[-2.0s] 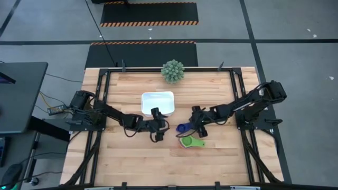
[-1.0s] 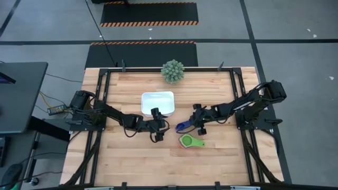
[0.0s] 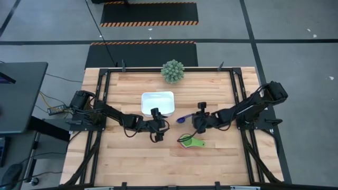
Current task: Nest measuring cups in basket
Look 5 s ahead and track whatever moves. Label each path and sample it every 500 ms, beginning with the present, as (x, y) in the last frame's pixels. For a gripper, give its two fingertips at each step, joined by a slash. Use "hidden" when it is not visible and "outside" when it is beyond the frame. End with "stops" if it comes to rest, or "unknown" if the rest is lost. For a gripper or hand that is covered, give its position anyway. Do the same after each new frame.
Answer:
blue measuring cup: (185, 118) (190, 116) (193, 124) (194, 130) (193, 136) (193, 140) stops
robot's left gripper: (168, 117)/(169, 128) (168, 118)/(170, 129) (172, 120)/(174, 131) (174, 123)/(175, 133) (174, 125)/(175, 135) (174, 125)/(175, 135) (174, 126)/(174, 136) (174, 126)/(174, 137) stops
robot's right gripper: (192, 114)/(192, 114) (198, 112)/(198, 112) (202, 118)/(202, 118) (204, 129)/(204, 129) (205, 135)/(205, 135) (203, 139)/(203, 139) (201, 141)/(202, 140) (201, 143)/(202, 139) (199, 143)/(200, 139) (202, 141)/(204, 135) (203, 137)/(205, 128)

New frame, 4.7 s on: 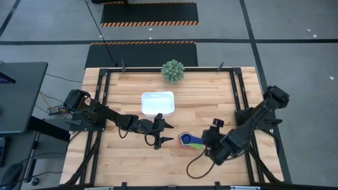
robot's left gripper: (174, 128)/(174, 139) (174, 128)/(174, 139) (173, 128)/(173, 139) (173, 128)/(173, 139) (173, 134)/(172, 145) (172, 137)/(171, 147) (172, 137)/(171, 148) (172, 137)/(171, 148) (172, 137)/(171, 148) (175, 140)/(174, 151) (185, 154)/(182, 165)
robot's right gripper: (203, 138)/(205, 132) (202, 138)/(204, 127) (197, 147)/(200, 133) (196, 150)/(199, 137) (198, 147)/(200, 133) (203, 138)/(206, 125) (200, 142)/(203, 130) (198, 144)/(201, 133) (197, 144)/(201, 133) (199, 142)/(204, 131) (205, 138)/(209, 128)

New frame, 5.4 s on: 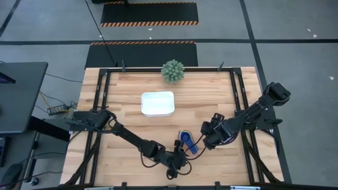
robot's left gripper: (189, 156)/(188, 163) (190, 152)/(189, 157) (190, 152)/(190, 158) (193, 151)/(192, 156) (191, 151)/(190, 157) (192, 150)/(191, 155) (185, 153)/(184, 158) (179, 147)/(179, 152) (171, 139)/(170, 145) (164, 137)/(163, 142) (161, 139)/(160, 145)
robot's right gripper: (207, 135)/(210, 124) (208, 133)/(211, 123) (201, 142)/(202, 137) (201, 143)/(203, 138) (199, 143)/(201, 139) (199, 144)/(200, 140) (200, 148)/(202, 141) (196, 152)/(199, 142) (191, 151)/(195, 141) (188, 149)/(194, 139) (189, 149)/(194, 140)

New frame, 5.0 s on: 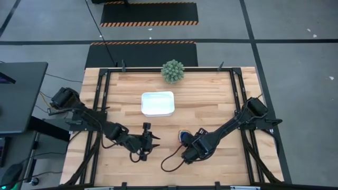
blue measuring cup: (188, 140) (188, 140) (186, 140) (183, 138) (175, 129) (167, 122) (162, 122) (161, 125) (160, 124) (158, 121) (160, 115)
green-topped stack of measuring cups: (187, 141) (187, 140) (185, 140) (182, 139) (174, 131) (166, 123) (162, 124) (161, 126) (160, 126) (158, 123) (160, 117)
robot's left gripper: (161, 139)/(160, 145) (159, 140)/(159, 146) (158, 142)/(158, 148) (156, 140)/(156, 146) (149, 125)/(149, 130) (147, 122)/(148, 129) (146, 123)/(147, 131) (151, 124)/(152, 133) (154, 124)/(155, 133) (153, 121)/(153, 129) (153, 114)/(154, 122)
robot's right gripper: (189, 149)/(194, 140) (190, 147)/(195, 140) (192, 146)/(194, 140) (192, 143)/(193, 137) (181, 132)/(181, 127) (174, 126)/(174, 121) (169, 126)/(168, 121) (167, 128)/(167, 123) (166, 128)/(166, 123) (165, 125)/(165, 120) (166, 119)/(166, 114)

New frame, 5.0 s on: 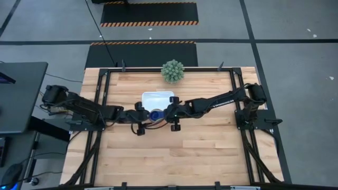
blue measuring cup: (160, 115) (162, 105) (163, 98) (161, 97) (160, 98) (161, 99) (160, 99) (159, 100) (160, 103) stops
green-topped stack of measuring cups: (160, 117) (162, 107) (162, 101) (160, 100) (160, 101) (161, 102) (160, 102) (159, 103) (159, 106) stops
robot's left gripper: (153, 114)/(154, 122) (153, 104)/(155, 113) (152, 97)/(154, 105) (150, 97)/(152, 104) (149, 97)/(151, 104) (149, 97)/(151, 104) (148, 97)/(150, 104) stops
robot's right gripper: (166, 119)/(166, 114) (167, 110)/(167, 105) (166, 105)/(166, 100) (163, 105)/(163, 100) (163, 106)/(163, 101) (164, 107)/(164, 102) (164, 106)/(164, 102) (164, 105)/(163, 101) (165, 106)/(165, 102) (167, 105)/(167, 100) (169, 106)/(169, 99)

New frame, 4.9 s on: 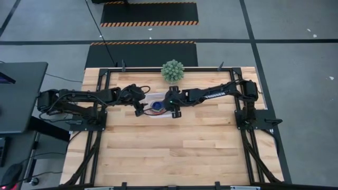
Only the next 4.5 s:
robot's left gripper: (146, 96)/(148, 104) (148, 97)/(150, 104) (146, 98)/(148, 104) (144, 95)/(146, 101) (144, 95)/(146, 101) (144, 96)/(145, 101) (142, 97)/(144, 103) (137, 97)/(139, 102) (134, 95)/(136, 100) (134, 94)/(136, 99)
robot's right gripper: (169, 106)/(168, 100) (172, 104)/(172, 96) (170, 113)/(169, 105) (167, 111)/(166, 107) (168, 109)/(168, 109) (169, 104)/(169, 104) (173, 100)/(173, 100) (178, 99)/(178, 99) (184, 97)/(184, 97) (191, 97)/(191, 97)

